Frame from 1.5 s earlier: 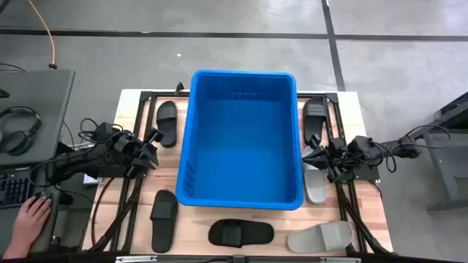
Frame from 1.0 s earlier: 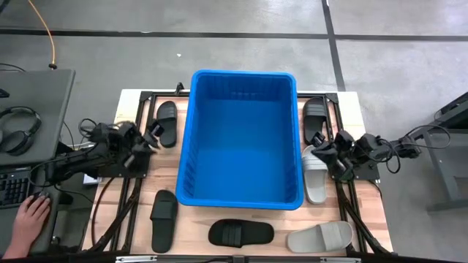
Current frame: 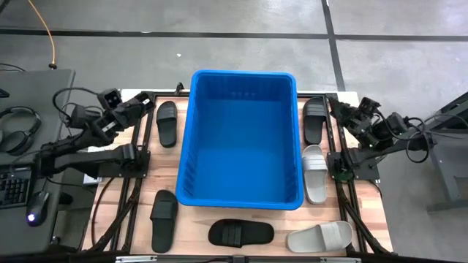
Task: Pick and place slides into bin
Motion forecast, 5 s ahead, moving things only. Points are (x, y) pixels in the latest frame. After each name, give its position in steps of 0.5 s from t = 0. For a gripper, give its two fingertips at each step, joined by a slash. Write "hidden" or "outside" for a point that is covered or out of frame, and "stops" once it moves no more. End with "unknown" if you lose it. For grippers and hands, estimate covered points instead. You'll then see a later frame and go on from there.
robot's left gripper: (147, 104)/(144, 107) (159, 88)/(157, 89) (167, 81)/(166, 80) (166, 95)/(166, 93) (167, 112)/(168, 110) (175, 120)/(177, 118) (176, 120)/(177, 118) (171, 141)/(172, 139) (167, 135)/(168, 133) (162, 133)/(164, 131) (171, 136)/(172, 134)
robot's right gripper: (326, 97)/(326, 96) (322, 90)/(322, 90) (321, 93)/(321, 93) (318, 97)/(318, 97) (320, 97)/(320, 97) (320, 97)/(320, 97) (319, 97)/(319, 97) (318, 98)/(318, 98) stops

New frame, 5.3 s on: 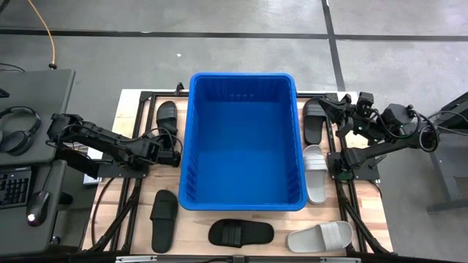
robot's left gripper: (172, 135)/(173, 133) (174, 139)/(177, 131) (174, 140)/(177, 131) (173, 132)/(176, 123) (165, 125)/(167, 116) (165, 125)/(168, 116) (161, 119)/(165, 111) (159, 117)/(162, 108) (161, 119)/(163, 109) (165, 114)/(167, 105) (168, 109)/(168, 109)

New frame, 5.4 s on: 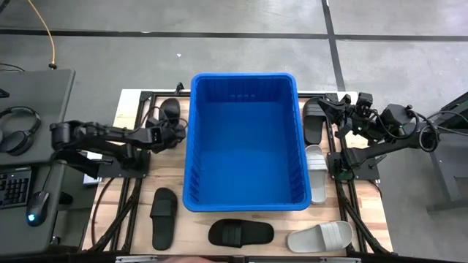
black slide sandal: (168, 121) (166, 123) (167, 125) (165, 124) (157, 114) (155, 107) (179, 120) (209, 136) (233, 122) (246, 114) (242, 115)
robot's left gripper: (173, 114)/(173, 114) (171, 119)/(171, 119) (173, 123)/(173, 123) (165, 123)/(165, 123) (150, 110)/(150, 110) (150, 107)/(150, 107) (173, 123)/(173, 123) (210, 135)/(210, 135) (245, 119)/(245, 119) (253, 114)/(253, 114) (248, 113)/(248, 113)

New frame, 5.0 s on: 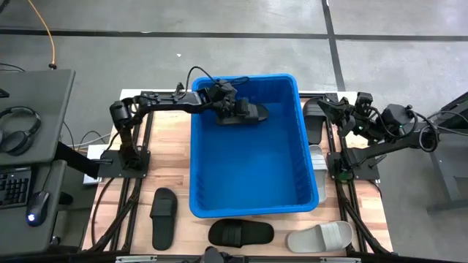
robot's left gripper: (248, 113)/(248, 113) (246, 114)/(246, 114) (243, 114)/(244, 113) (245, 116)/(251, 113) (245, 118)/(251, 115) (244, 127)/(249, 124) (255, 121)/(257, 119) (255, 113)/(253, 111) (236, 112)/(236, 114) (209, 143)/(212, 147) (168, 160)/(169, 166)

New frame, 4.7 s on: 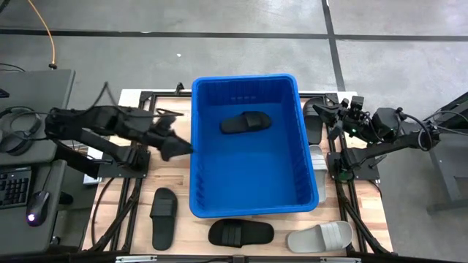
black slide sandal: (164, 218) (164, 218) (164, 218) (164, 218) (164, 218) (164, 218) (164, 219) (164, 220) (161, 217) (154, 212) (157, 206)
robot's left gripper: (189, 148)/(192, 153) (153, 168)/(156, 175) (156, 185)/(158, 193) (156, 194)/(155, 202) (162, 200)/(159, 206) (163, 197)/(161, 204) (163, 203)/(162, 209) (164, 205)/(164, 206) (160, 204)/(160, 204) (151, 201)/(151, 201) (150, 195)/(150, 195)
robot's right gripper: (311, 105)/(311, 105) (311, 106)/(311, 106) (308, 108)/(308, 108) (308, 108)/(308, 108) (302, 112)/(302, 112) (288, 121)/(288, 121) (287, 119)/(287, 119) (286, 122)/(286, 122) (286, 122)/(286, 122) stops

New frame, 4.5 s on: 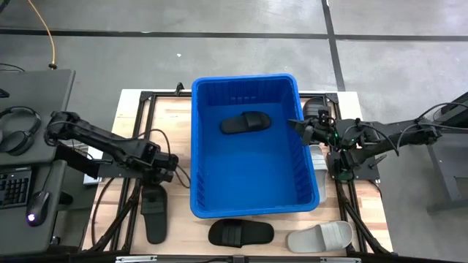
black slide sandal: (154, 212) (157, 206) (159, 199) (170, 191) (194, 180) (218, 187) (228, 200) (233, 205) (234, 210) stops
robot's left gripper: (151, 201)/(151, 201) (150, 195)/(150, 195) (151, 190)/(151, 190) (152, 177)/(152, 177) (177, 172)/(177, 172) (200, 177)/(200, 177) (220, 182)/(220, 182) (228, 185)/(228, 185) (220, 194)/(220, 194) (222, 193)/(222, 193) (226, 195)/(226, 195)
robot's right gripper: (287, 120)/(287, 120) (288, 119)/(288, 119) (289, 115)/(289, 115) (284, 117)/(284, 117) (270, 125)/(270, 125) (258, 149)/(255, 148) (251, 151)/(248, 152) (242, 163)/(239, 164) (236, 172)/(234, 172) stops

